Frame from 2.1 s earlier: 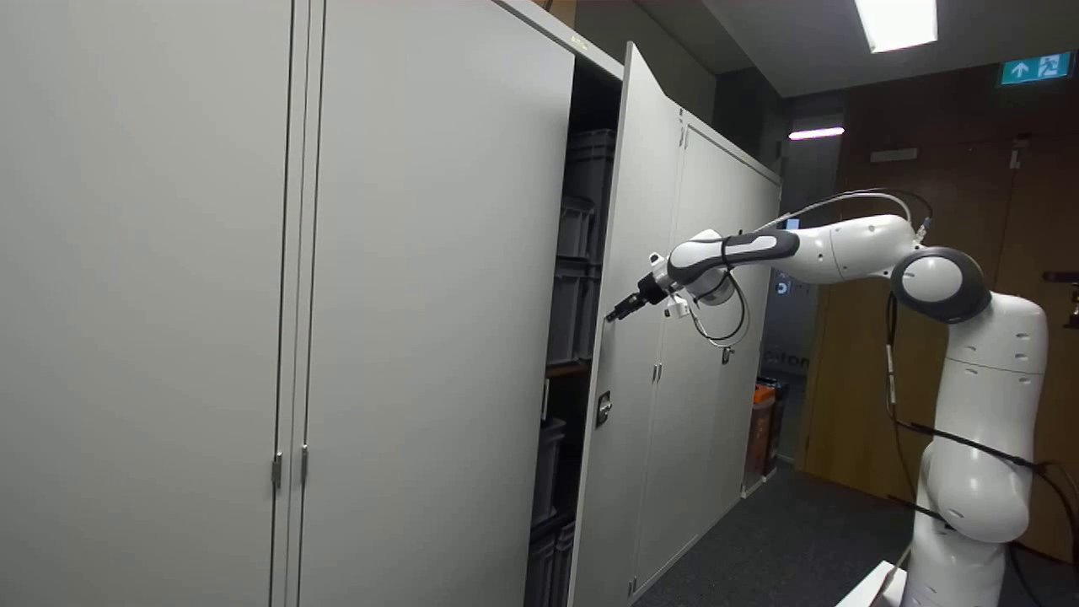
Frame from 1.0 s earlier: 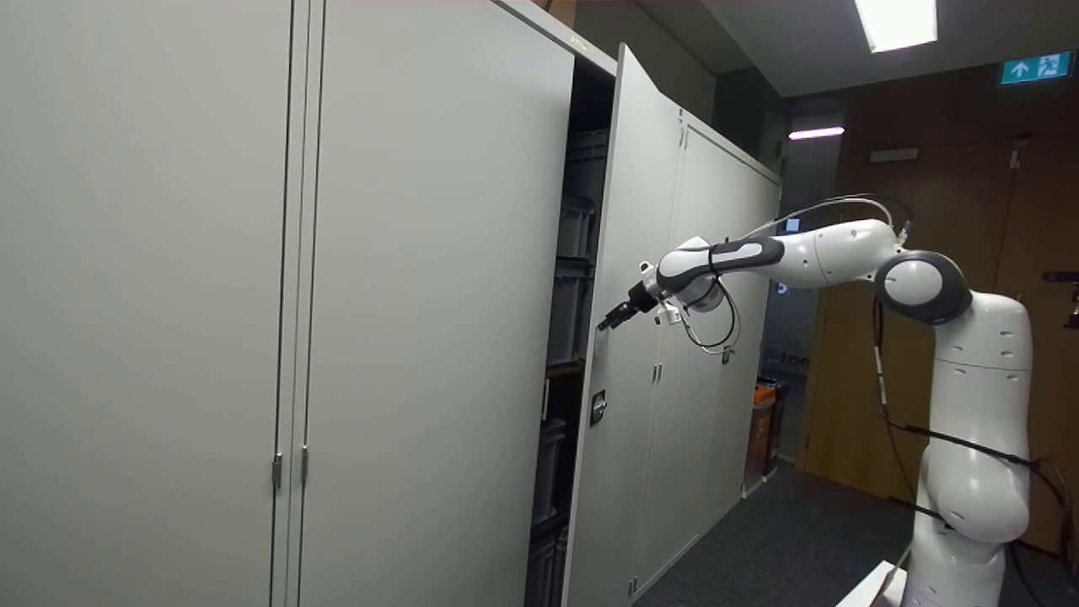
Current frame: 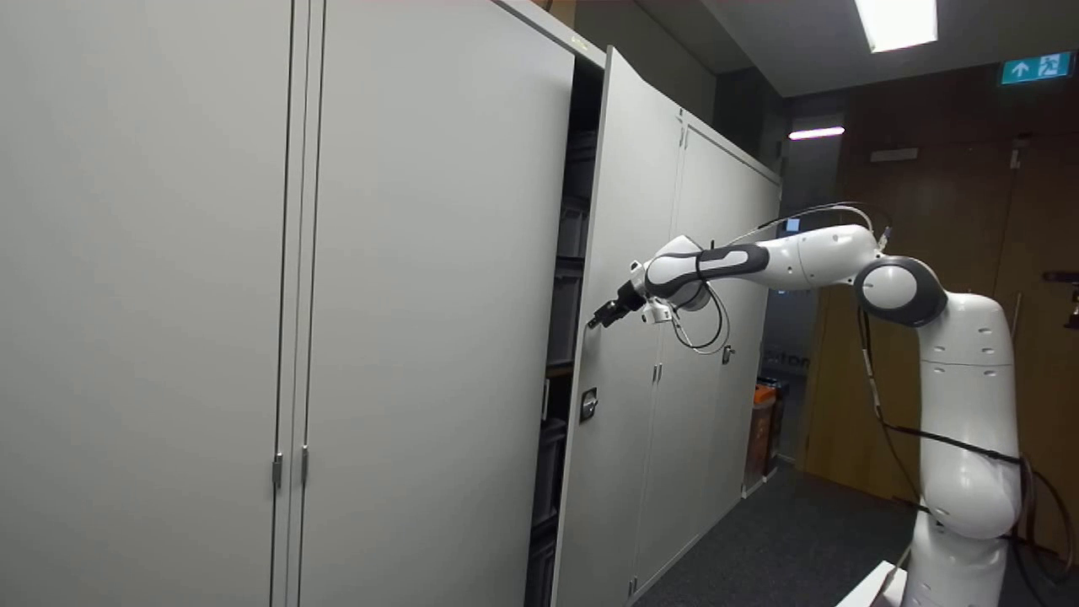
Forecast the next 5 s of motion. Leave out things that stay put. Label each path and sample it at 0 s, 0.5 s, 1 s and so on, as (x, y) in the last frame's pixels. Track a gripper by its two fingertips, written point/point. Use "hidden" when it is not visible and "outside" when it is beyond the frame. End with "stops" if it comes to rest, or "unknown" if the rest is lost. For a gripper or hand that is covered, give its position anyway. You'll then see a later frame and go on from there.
gripper: (602, 324)/(588, 327) (600, 324)/(585, 326) (597, 322)/(582, 325) (594, 321)/(579, 324) (591, 321)/(576, 323) (589, 320)/(574, 322) (586, 319)/(571, 322) (582, 319)/(567, 322) stops

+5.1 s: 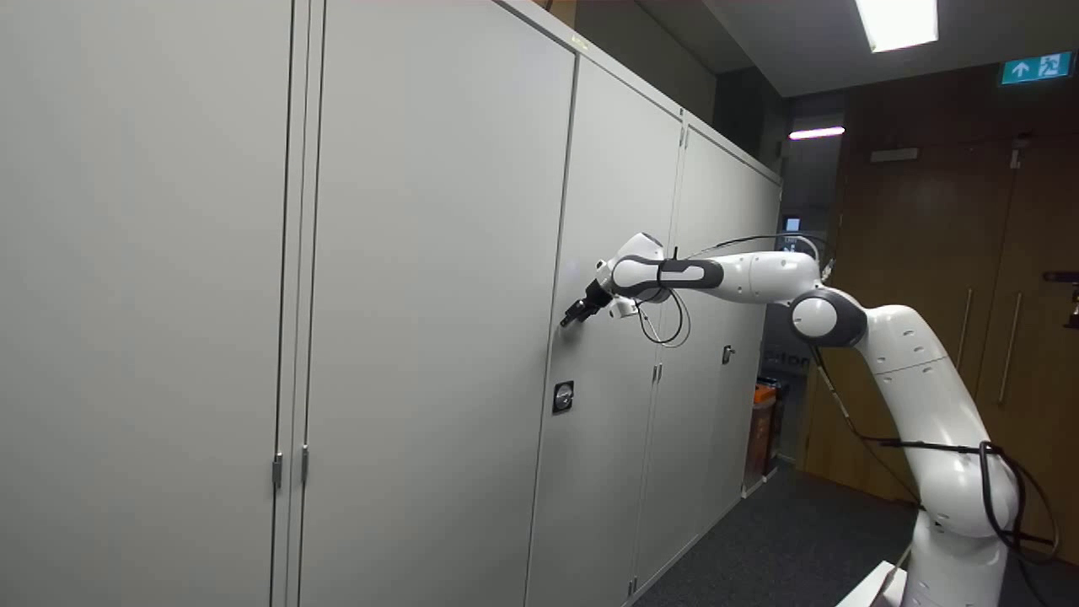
gripper: (576, 323)/(561, 326) (578, 322)/(564, 326) (589, 322)/(575, 326) (607, 325)/(593, 329) (630, 328)/(615, 333) (652, 332)/(638, 337) (668, 331)/(654, 336) (683, 336)/(670, 339) (693, 352)/(682, 355) (710, 366)/(700, 369) (726, 368)/(717, 375)

